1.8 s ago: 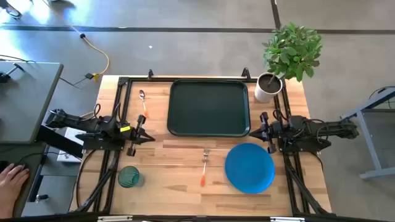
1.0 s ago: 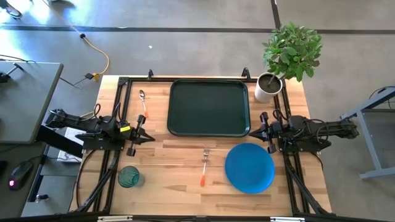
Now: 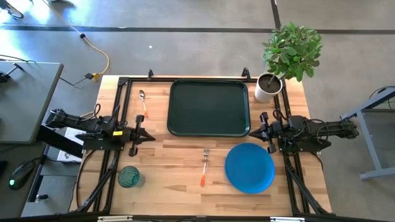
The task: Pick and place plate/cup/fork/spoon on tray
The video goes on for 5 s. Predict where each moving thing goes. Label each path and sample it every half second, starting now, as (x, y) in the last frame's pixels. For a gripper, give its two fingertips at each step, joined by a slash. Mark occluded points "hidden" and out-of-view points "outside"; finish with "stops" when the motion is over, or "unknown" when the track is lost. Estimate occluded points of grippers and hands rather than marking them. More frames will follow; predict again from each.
robot's left gripper: (155, 140)/(155, 140) (153, 138)/(153, 138) (147, 116)/(147, 116) (152, 100)/(152, 100) (155, 91)/(157, 93) (172, 76)/(175, 80) (176, 73)/(180, 77) (195, 77)/(196, 83) (224, 115)/(224, 120) (236, 143)/(237, 148) (237, 153)/(238, 158)
robot's right gripper: (249, 135)/(249, 135) (249, 135)/(249, 135) (254, 125)/(254, 125) (254, 107)/(254, 107) (244, 117)/(244, 115) (247, 134)/(250, 130) (244, 125)/(248, 121) (247, 122)/(252, 119) (247, 118)/(253, 116) (246, 128)/(251, 125) (246, 132)/(251, 127)

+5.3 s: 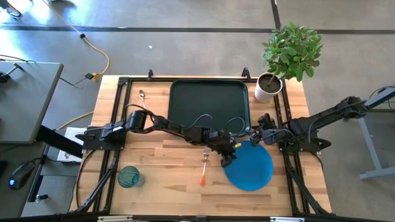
blue plate: (248, 165) (246, 164) (244, 162) (243, 162) (244, 163) (242, 168) (236, 173) (230, 177) (229, 183) stops
robot's left gripper: (236, 153)/(237, 158) (228, 149)/(230, 155) (227, 149)/(229, 155) (223, 145)/(225, 150) (223, 147)/(225, 152) (225, 152)/(225, 153) (225, 153)/(225, 153) (226, 153)/(226, 153) (223, 155)/(224, 159) (220, 157)/(220, 162) (220, 161)/(220, 165)
robot's right gripper: (246, 132)/(251, 128) (246, 132)/(251, 128) (246, 131)/(251, 127) (245, 133)/(250, 129) (243, 135)/(248, 131) (242, 136)/(247, 132) (242, 137)/(246, 132) (247, 157)/(251, 152) (251, 163)/(255, 159) (251, 166)/(255, 161) (251, 166)/(255, 161)

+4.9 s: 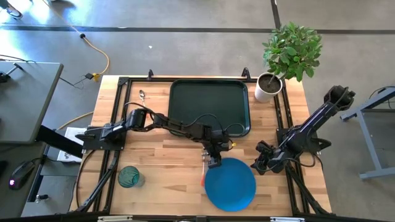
blue plate: (230, 184) (229, 186) (228, 185) (231, 167) (229, 135) (224, 115) (212, 107) (209, 108) stops
robot's left gripper: (220, 161)/(220, 165) (221, 164)/(221, 165) (223, 161)/(223, 161) (228, 144)/(228, 144) (224, 118)/(224, 118) (215, 94)/(215, 94) (202, 91)/(202, 92) (198, 88)/(200, 91) (202, 76)/(204, 79) (218, 98)/(219, 103) (217, 117)/(218, 122)
robot's right gripper: (251, 166)/(255, 161) (252, 167)/(256, 162) (251, 164)/(255, 159) (243, 149)/(246, 143) (245, 134)/(250, 128) (245, 135)/(249, 129) (243, 135)/(248, 130) (239, 136)/(244, 132) (236, 134)/(242, 130) (235, 137)/(241, 132) (235, 138)/(240, 134)

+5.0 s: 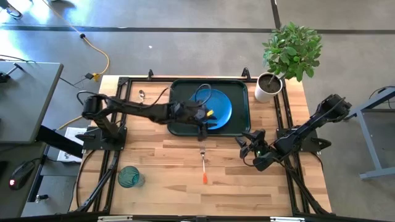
translucent teal cup: (131, 177) (131, 177) (131, 177) (131, 177) (131, 177) (131, 177) (130, 177) (130, 178) (130, 178) (133, 175) (149, 153)
robot's left gripper: (217, 117)/(218, 122) (195, 116)/(196, 121) (170, 119)/(171, 124) (162, 134)/(162, 139) (149, 146)/(148, 149) (131, 165)/(131, 167) (133, 164)/(132, 167) (132, 158)/(131, 164) (131, 164)/(130, 171) (136, 165)/(135, 168) (149, 146)/(149, 147)
robot's right gripper: (235, 138)/(240, 134) (234, 138)/(239, 133) (228, 136)/(233, 132) (224, 131)/(228, 125) (224, 122)/(229, 118) stops

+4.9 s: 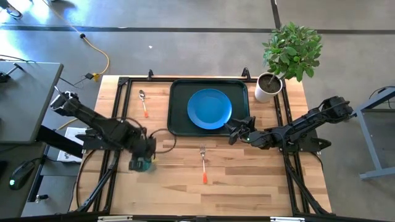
translucent teal cup: (144, 163) (171, 113) (176, 93) (178, 86) stops
robot's left gripper: (146, 153)/(146, 153) (162, 105)/(162, 105) (168, 85)/(168, 85) (173, 78)/(173, 79) (174, 77)/(176, 80) (165, 56)/(169, 61) (153, 72)/(158, 74) (143, 90)/(148, 91) (143, 97)/(148, 98) (143, 101)/(145, 101) (139, 102)/(139, 102)

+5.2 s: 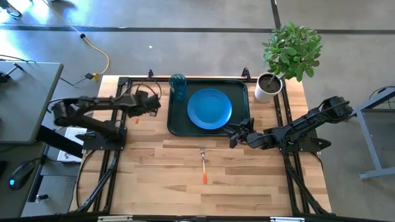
orange-handled spoon: (141, 110) (164, 119) (186, 126) (202, 122) (209, 121) (212, 121) (214, 120) (238, 115) (241, 112) (238, 111) (235, 109)
robot's left gripper: (141, 105)/(142, 105) (165, 117)/(165, 117) (193, 122)/(194, 123) (207, 116)/(207, 116) (214, 117)/(214, 118) (214, 117)/(214, 117) (215, 120)/(215, 121) (211, 126)/(212, 129) stops
robot's right gripper: (223, 130)/(228, 125) (222, 131)/(227, 127) (214, 130)/(218, 124) (214, 123)/(220, 116) (215, 114)/(221, 108) (217, 114)/(219, 112) (222, 113)/(222, 113) (241, 106)/(241, 106) (240, 104)/(240, 104) (235, 95)/(235, 95) (234, 99)/(234, 99)

